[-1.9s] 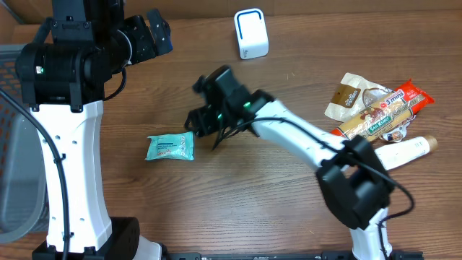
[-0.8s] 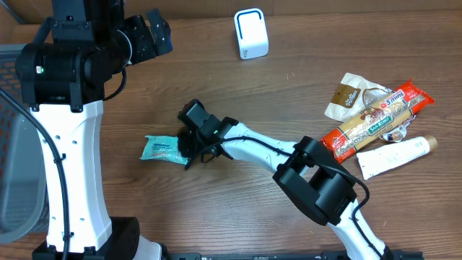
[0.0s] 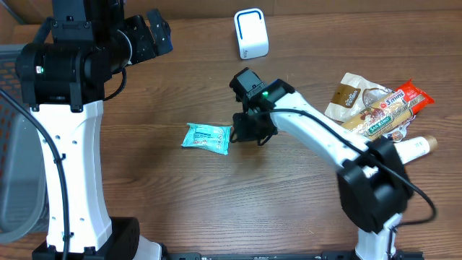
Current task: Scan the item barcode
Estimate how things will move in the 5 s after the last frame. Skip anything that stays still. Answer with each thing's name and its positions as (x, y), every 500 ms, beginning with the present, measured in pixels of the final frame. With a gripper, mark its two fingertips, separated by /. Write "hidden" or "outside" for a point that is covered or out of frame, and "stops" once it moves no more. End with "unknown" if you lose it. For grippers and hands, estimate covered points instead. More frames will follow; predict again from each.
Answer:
teal wipes packet: (207, 138) (206, 138) (206, 141) (207, 145) (207, 147) (208, 147) (208, 147) (208, 147) (207, 147) (213, 145) (241, 124)
right gripper: (235, 140)/(235, 129) (215, 147)/(204, 132) (200, 155)/(198, 142) (201, 157)/(202, 143) (202, 156)/(205, 143) (204, 155)/(208, 143) (206, 153)/(210, 144) (206, 147)/(213, 145) (206, 141)/(215, 143) (211, 135)/(219, 136) (237, 119)/(240, 116)

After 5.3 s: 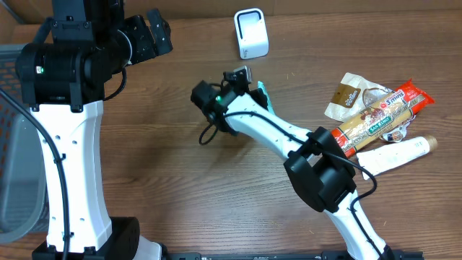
teal wipes packet: (266, 100) (267, 113) (257, 126) (256, 126) (256, 127) (255, 127) (254, 127) stops
right gripper: (263, 103)/(261, 95) (259, 117)/(257, 107) (239, 131)/(238, 119) (251, 122)/(258, 114) (270, 112)/(287, 115) (262, 122)/(280, 124) (255, 131)/(274, 133) (268, 134)/(288, 136) (273, 132)/(291, 134) (264, 121)/(277, 124) (255, 111)/(264, 113)

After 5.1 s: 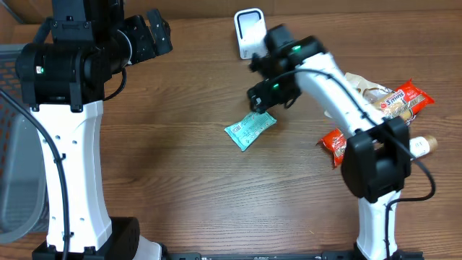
teal wipes packet: (250, 129) (249, 131) (247, 134) (247, 139) (264, 105) (273, 69) hidden hidden (261, 4) (259, 7) (258, 9)
right gripper: (253, 109)/(261, 111) (255, 114)/(262, 117) (256, 120)/(263, 124) (260, 126)/(266, 130) (278, 98)/(280, 97) (288, 68)/(287, 62) (256, 25)/(260, 22) (248, 4)/(256, 3) (256, 4)/(263, 4) (256, 8)/(263, 8) (254, 9)/(262, 9)

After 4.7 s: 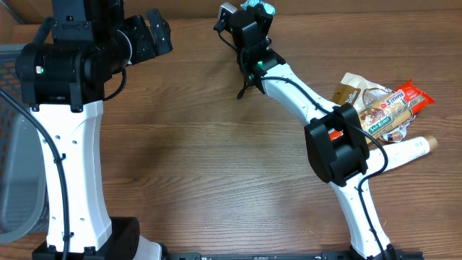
teal wipes packet: (258, 9) (258, 9) hidden (383, 101) (391, 130) (391, 143) stops
right gripper: (254, 9)/(262, 9) (254, 9)/(262, 9) (264, 0)/(274, 0) (350, 70)/(358, 75) (386, 98)/(410, 120) (381, 88)/(399, 94) (382, 103)/(388, 127) (373, 56)/(374, 97) (355, 105)/(404, 103) (340, 135)/(383, 130) (344, 139)/(388, 133)

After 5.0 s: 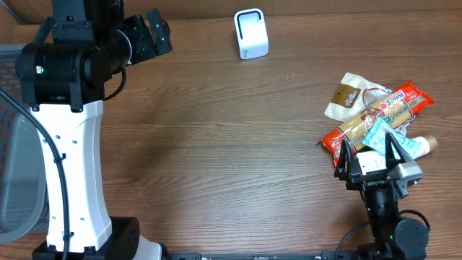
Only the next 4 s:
left gripper: (115, 6)/(154, 11) (115, 6)/(154, 11) (115, 6)/(154, 11) (115, 6)/(154, 11) (105, 32)/(154, 36) (111, 112)/(172, 110) (134, 149)/(180, 153) stops
right gripper: (344, 139)/(388, 133) (334, 148)/(376, 142) stops

